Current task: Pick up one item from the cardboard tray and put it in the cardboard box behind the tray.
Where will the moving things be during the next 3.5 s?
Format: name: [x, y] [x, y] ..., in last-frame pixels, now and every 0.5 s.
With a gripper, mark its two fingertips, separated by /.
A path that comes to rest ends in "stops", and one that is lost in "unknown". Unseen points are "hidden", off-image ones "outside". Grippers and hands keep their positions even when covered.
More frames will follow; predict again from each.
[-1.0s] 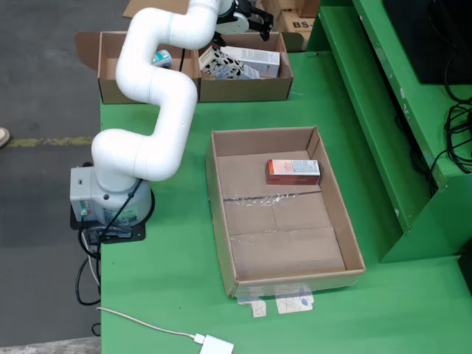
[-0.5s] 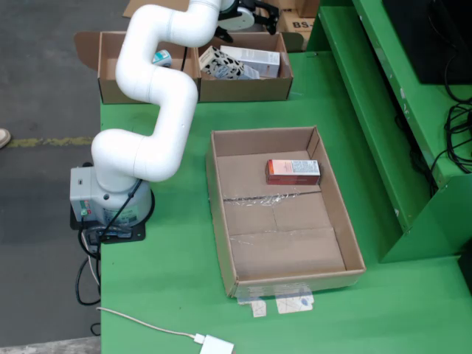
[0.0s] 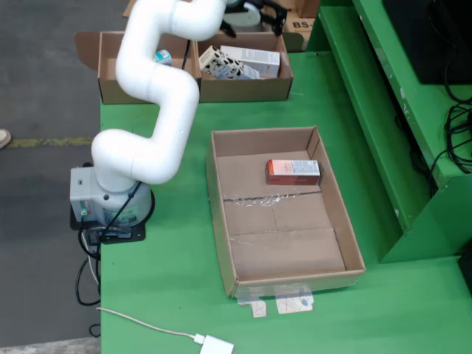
black two-finger robot gripper: [277, 34]/[234, 36] [282, 63]/[239, 54] [283, 96]/[245, 73] [285, 106]/[257, 78] [276, 128]/[259, 96] [265, 151]/[253, 118] [246, 161]/[237, 127] [234, 174]/[226, 140]

